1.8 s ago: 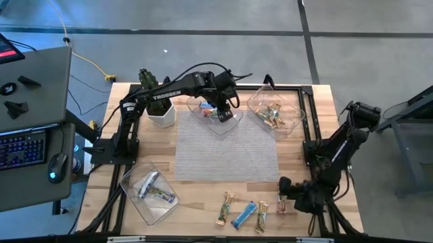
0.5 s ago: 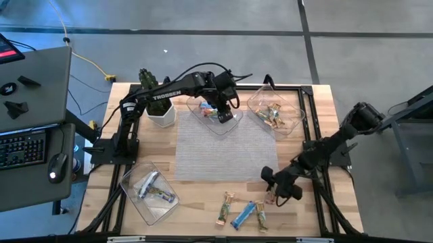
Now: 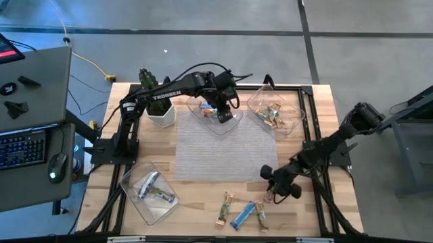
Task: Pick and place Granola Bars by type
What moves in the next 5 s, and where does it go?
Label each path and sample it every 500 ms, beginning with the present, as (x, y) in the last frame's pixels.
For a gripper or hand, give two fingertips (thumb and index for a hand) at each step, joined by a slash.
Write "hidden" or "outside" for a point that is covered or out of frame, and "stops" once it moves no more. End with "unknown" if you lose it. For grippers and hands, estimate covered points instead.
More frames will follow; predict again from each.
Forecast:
pink granola bar: (269, 195) (247, 169) (228, 136) (212, 110) (213, 112) stops
robot's left gripper: (227, 107)/(229, 112) (224, 108)/(225, 113) (206, 86)/(210, 91) (203, 86)/(206, 92) (202, 87)/(205, 92) (203, 110)/(205, 116) (222, 170)/(223, 176) (227, 194)/(230, 199) (227, 191)/(230, 195) (225, 194)/(228, 199) (227, 196)/(228, 198)
robot's right gripper: (272, 194)/(268, 191) (248, 169)/(246, 167) (225, 109)/(225, 106) (214, 111)/(214, 108) (213, 112)/(215, 106) (231, 106)/(232, 98) (260, 117)/(260, 108) (261, 135)/(260, 127) (262, 138)/(260, 130) stops

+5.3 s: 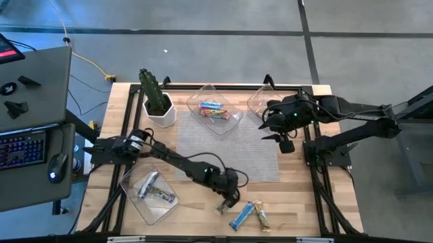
green and gold granola bar: (225, 204) (230, 186) (233, 175) hidden hidden hidden hidden (261, 104) (264, 100) (265, 99) (267, 105)
robot's left gripper: (233, 192)/(233, 192) (239, 177)/(239, 177) (241, 168)/(242, 168) (240, 170)/(242, 177) (237, 167)/(240, 175) (236, 167)/(240, 174) (249, 165)/(250, 168) (265, 111)/(267, 115) (266, 97)/(268, 100) (265, 98)/(267, 101) (264, 100)/(267, 106)
robot's right gripper: (262, 139)/(260, 130) (266, 140)/(264, 132) (266, 140)/(264, 132) (266, 140)/(264, 132) (266, 140)/(264, 132) (266, 140)/(264, 132) (271, 142)/(268, 134) (292, 131)/(292, 123) (280, 141)/(280, 133) (275, 144)/(275, 137) (272, 149)/(272, 142)

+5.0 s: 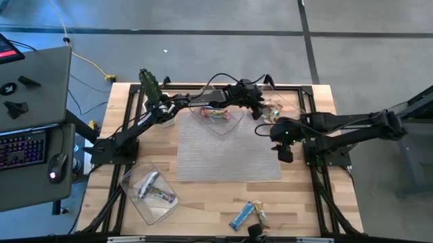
green and gold granola bar: (262, 216) (262, 216) (262, 216) (260, 216) (257, 215) (257, 215) (259, 214) (257, 205) (264, 133) (266, 115) (268, 113)
robot's left gripper: (264, 100)/(267, 106) (264, 97)/(265, 103) (235, 97)/(236, 104) (232, 113)/(233, 119) (231, 131)/(231, 138) (228, 141)/(228, 148) (228, 140)/(228, 147) (228, 141)/(228, 148) (231, 131)/(231, 139) (228, 126)/(228, 134) (226, 124)/(226, 132)
robot's right gripper: (272, 149)/(272, 142) (274, 161)/(273, 153) (272, 194)/(267, 187) (273, 220)/(266, 217) (262, 216)/(255, 213) (259, 213)/(252, 211) (265, 211)/(258, 209) (260, 209)/(257, 206) (262, 134)/(262, 130) (273, 109)/(275, 107) (273, 114)/(276, 110)

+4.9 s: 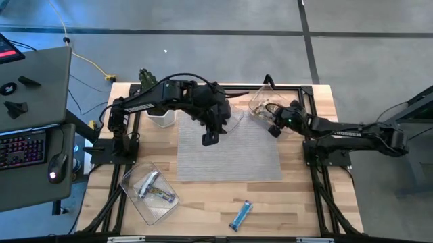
blue granola bar: (241, 215) (241, 215) (241, 215) (241, 215) (240, 215) (239, 214) (222, 202) (169, 188) (160, 192) (158, 199) (158, 200)
robot's left gripper: (227, 125)/(227, 133) (221, 124)/(222, 132) (217, 122)/(219, 130) (217, 131)/(218, 139) (216, 135)/(218, 142) (215, 139)/(217, 146) (198, 146)/(199, 154) (186, 125)/(189, 134) (186, 132)/(189, 140) (186, 131)/(189, 140) (173, 126)/(176, 135)
robot's right gripper: (273, 115)/(275, 112) (258, 115)/(261, 109) (253, 182)/(250, 175) (246, 214)/(240, 208) (245, 222)/(238, 216) (242, 217)/(237, 213) (223, 202)/(221, 200) (172, 187)/(171, 185) (160, 191)/(159, 189) (162, 193)/(160, 187) (196, 162)/(194, 156)

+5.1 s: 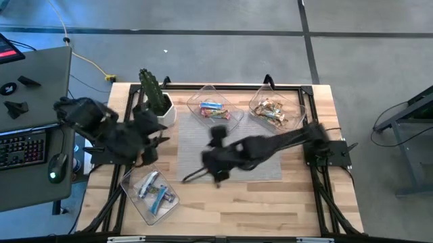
gloved hand: outside outside outside outside outside outside outside outside outside (21, 183)/(31, 173) (40, 169)/(51, 160)
robot's left gripper: (169, 128)/(171, 137) (161, 136)/(163, 143) (166, 138)/(166, 146) (165, 142)/(164, 150) (167, 147)/(167, 155) stops
robot's right gripper: (208, 154)/(207, 148) (253, 142)/(254, 136) (267, 140)/(269, 134) (276, 132)/(278, 126) (277, 126)/(280, 121) stops

